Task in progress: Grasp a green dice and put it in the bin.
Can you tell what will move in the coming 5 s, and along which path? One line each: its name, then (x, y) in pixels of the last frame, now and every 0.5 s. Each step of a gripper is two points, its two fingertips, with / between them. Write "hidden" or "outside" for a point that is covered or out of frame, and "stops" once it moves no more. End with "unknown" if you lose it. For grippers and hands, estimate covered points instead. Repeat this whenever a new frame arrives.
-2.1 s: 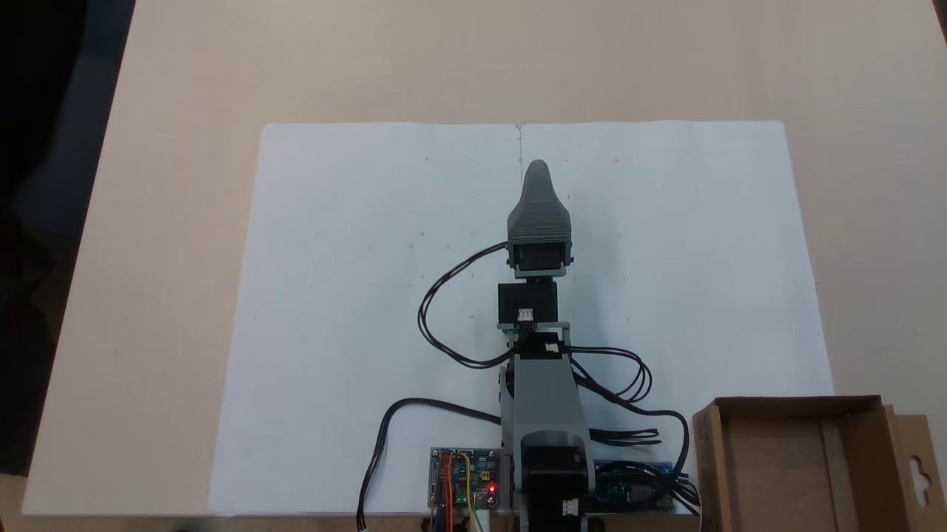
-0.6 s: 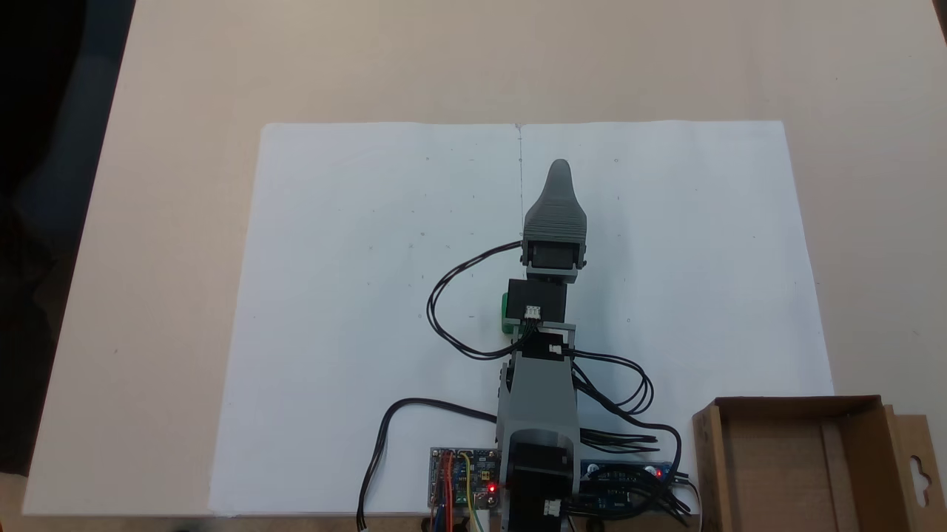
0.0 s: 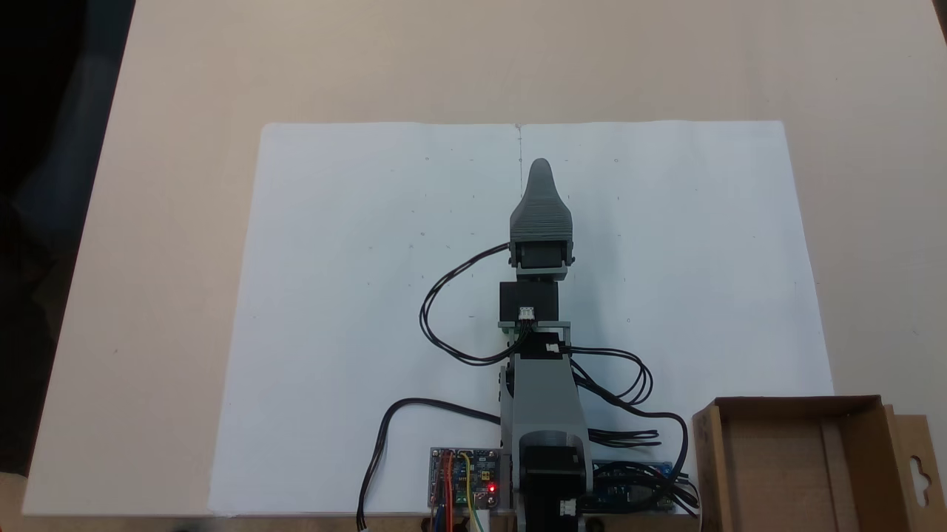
grey robot gripper: (540, 160)/(540, 171) (521, 158)/(522, 170) (538, 145)/(537, 161) (540, 209)/(536, 230) (542, 273)/(536, 300) (524, 274)/(522, 313) (524, 274)/(522, 316) (522, 284)/(523, 332) (519, 302)/(524, 352) stops

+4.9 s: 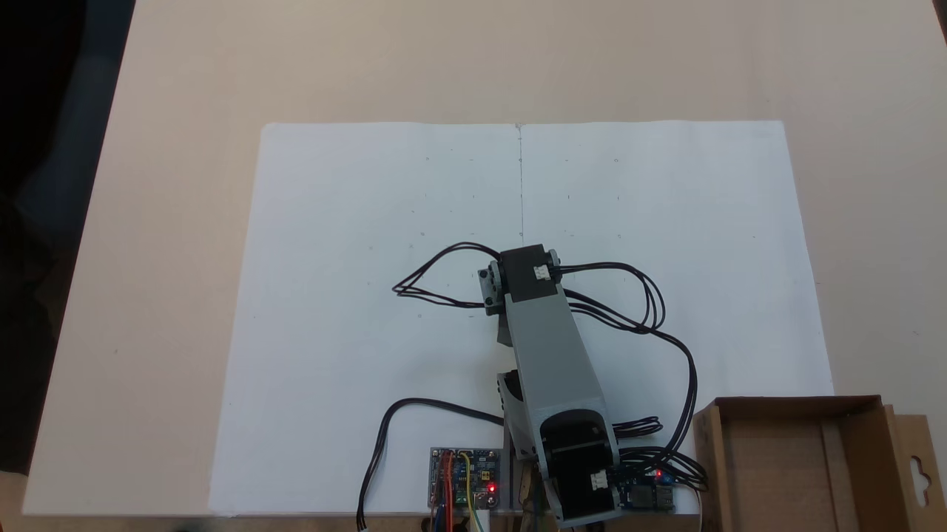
grey robot gripper: (516, 297)/(522, 347) (515, 290)/(522, 341) (516, 295)/(523, 343) (519, 304)/(524, 344) (526, 297)/(530, 333) (541, 279)/(540, 314) (556, 261)/(551, 295) (657, 278)/(645, 305) (858, 334)/(835, 347) (852, 411)/(821, 412) (830, 447)/(786, 448)

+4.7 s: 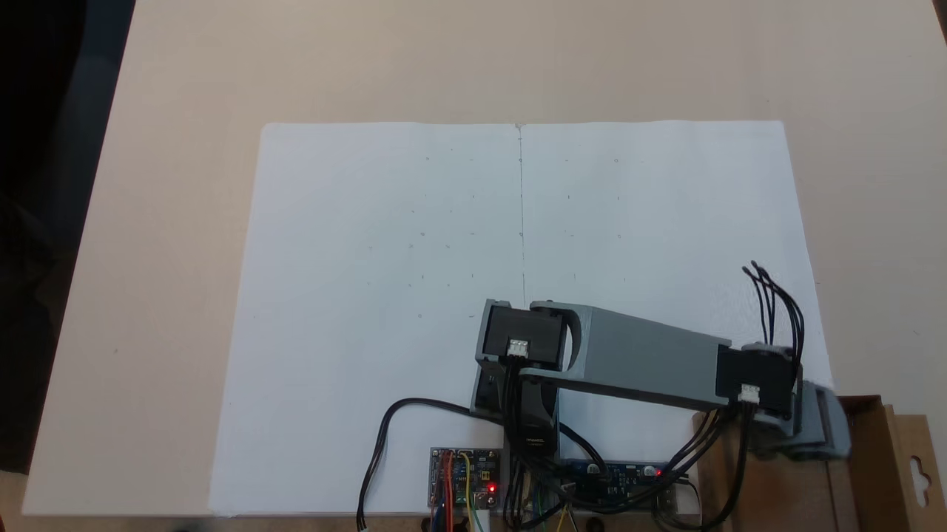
grey robot gripper: (815, 440)/(783, 437) (837, 451)/(788, 453) (856, 417)/(799, 425) (858, 204)/(839, 222) (675, 130)/(666, 150) (558, 112)/(557, 132) (546, 152)/(545, 169) (540, 191)/(540, 204) (545, 167)/(543, 179) (546, 160)/(546, 171) (555, 161)/(553, 173)

